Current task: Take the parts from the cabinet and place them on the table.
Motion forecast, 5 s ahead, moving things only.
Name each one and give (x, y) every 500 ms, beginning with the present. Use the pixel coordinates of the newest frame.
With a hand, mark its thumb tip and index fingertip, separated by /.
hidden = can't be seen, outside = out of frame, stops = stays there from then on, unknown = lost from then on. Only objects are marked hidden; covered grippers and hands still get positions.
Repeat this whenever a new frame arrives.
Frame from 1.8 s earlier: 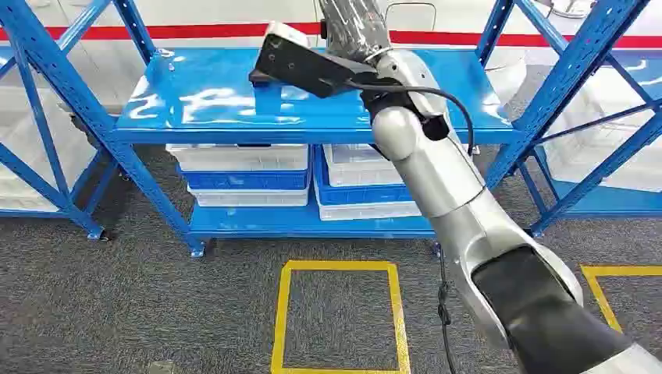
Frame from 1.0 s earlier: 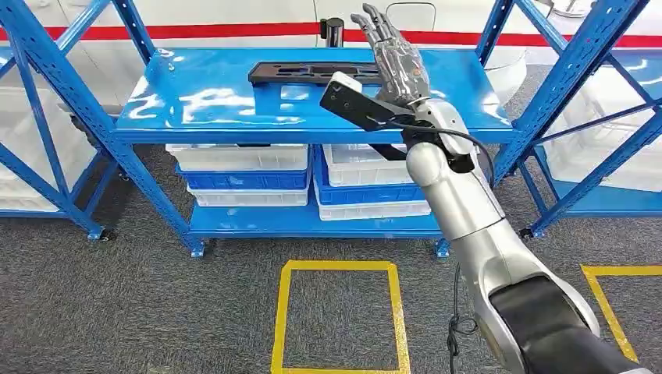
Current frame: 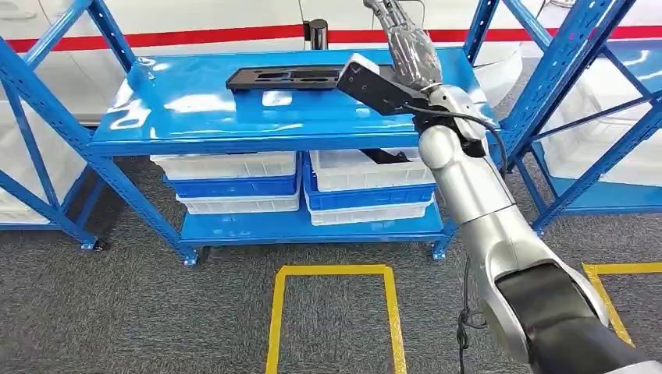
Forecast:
black license plate bracket: (312, 77) (320, 85) (327, 93) (334, 101) (339, 114) (340, 127) (343, 142) (354, 160) (357, 179) (357, 195) (346, 198)
right robot hand: (381, 64)/(364, 1) (369, 61)/(354, 1) (358, 57)/(343, 0) (346, 54)/(333, 0) (346, 47)/(334, 0) (350, 44)/(338, 0) (362, 47)/(349, 0) (365, 49)/(353, 0) (361, 48)/(348, 0) stops

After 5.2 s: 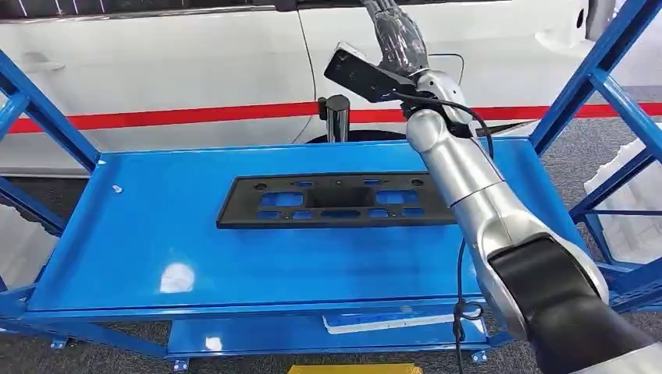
black license plate bracket: (341, 199) (349, 199) (353, 199) (353, 199) (353, 199) (353, 199) (353, 198) (358, 192) (377, 157) (412, 72) (438, 17)
right robot hand: (361, 48)/(351, 0) (367, 101)/(361, 28) (377, 156)/(366, 80) (389, 211)/(366, 148) (348, 267)/(317, 214) (341, 246)/(318, 195) (351, 229)/(330, 188) (359, 217)/(347, 191) (379, 186)/(370, 156) (415, 107)/(414, 68) (440, 56)/(445, 7)

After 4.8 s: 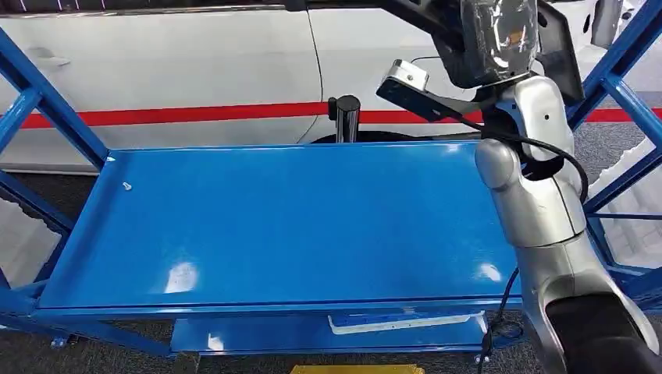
black license plate bracket: (440, 10) (434, 26) (417, 28) (416, 27) (421, 29) (409, 25) (379, 20) (367, 19) (378, 46) (392, 76) (397, 77)
right robot hand: (443, 46)/(447, 0) (437, 70)/(442, 19) (422, 72)/(427, 23) (420, 70)/(427, 21) (425, 74)/(434, 24) (412, 69)/(421, 19) (382, 64)/(391, 13) (370, 63)/(379, 13) (382, 86)/(388, 46) (397, 110)/(399, 80) (401, 110)/(403, 79)

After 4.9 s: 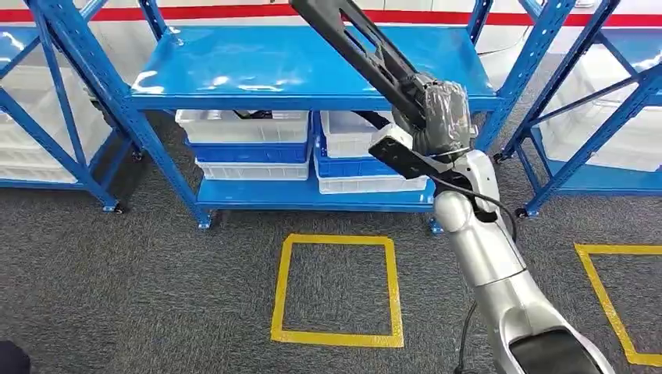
black license plate bracket: (398, 81) (393, 61) (387, 42) (382, 23) (378, 30) (372, 35) (362, 34) (358, 40) (363, 61) (385, 85) (404, 88)
right robot hand: (402, 114)/(404, 84) (397, 95)/(397, 62) (391, 76)/(390, 40) (385, 58)/(383, 18) (380, 64)/(379, 23) (374, 68)/(373, 28) (364, 68)/(362, 28) (359, 73)/(356, 31) (367, 94)/(363, 57) (390, 120)/(388, 87) (408, 124)/(408, 91)
human hand: outside outside outside outside outside outside outside (45, 185)/(35, 199) (87, 171)/(76, 184) (135, 156)/(123, 167) (174, 150)/(162, 159)

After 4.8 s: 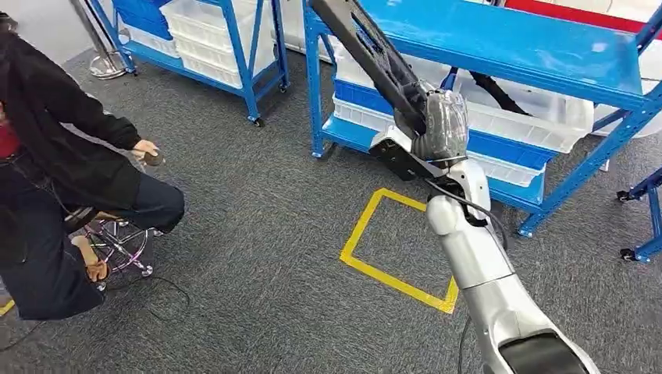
black license plate bracket: (401, 89) (408, 87) (415, 86) (403, 75) (428, 72) (463, 56) hidden hidden hidden hidden (269, 5)
right robot hand: (405, 124)/(404, 91) (413, 124)/(413, 91) (420, 124)/(421, 90) (408, 114)/(410, 80) (432, 106)/(434, 73) (465, 89)/(471, 49) outside outside (390, 2)/(388, 0) (325, 14)/(323, 0) (259, 27)/(257, 0)
human hand: (156, 154)/(144, 164) (202, 143)/(190, 152) (248, 132)/(235, 140) (292, 127)/(280, 132) (313, 129)/(301, 134) (354, 129)/(340, 131) (373, 129)/(359, 132) (396, 134)/(382, 136) (425, 144)/(410, 144) (448, 153)/(433, 151) (471, 162)/(456, 159)

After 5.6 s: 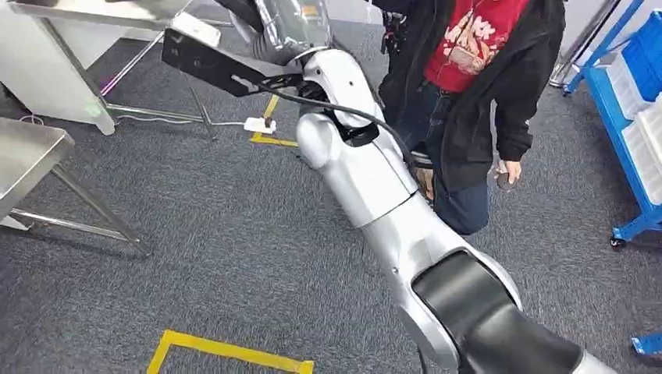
black license plate bracket: (269, 6) (268, 6) (264, 2) (290, 12) (322, 22) (337, 28) (348, 34) (358, 39) (369, 39) (381, 35) (383, 29)
right robot hand: (247, 30)/(245, 0) (247, 29)/(244, 0) (243, 24)/(240, 0) (274, 30)/(271, 0) (308, 38)/(305, 0) (325, 43)/(320, 6) (337, 49)/(331, 15) (349, 54)/(342, 23) (361, 53)/(355, 23) (373, 49)/(368, 19) (373, 42)/(368, 12)
human hand: (511, 182)/(495, 178) (549, 202)/(532, 196) (596, 236)/(577, 226) (640, 269)/(618, 256) outside outside outside outside outside outside outside

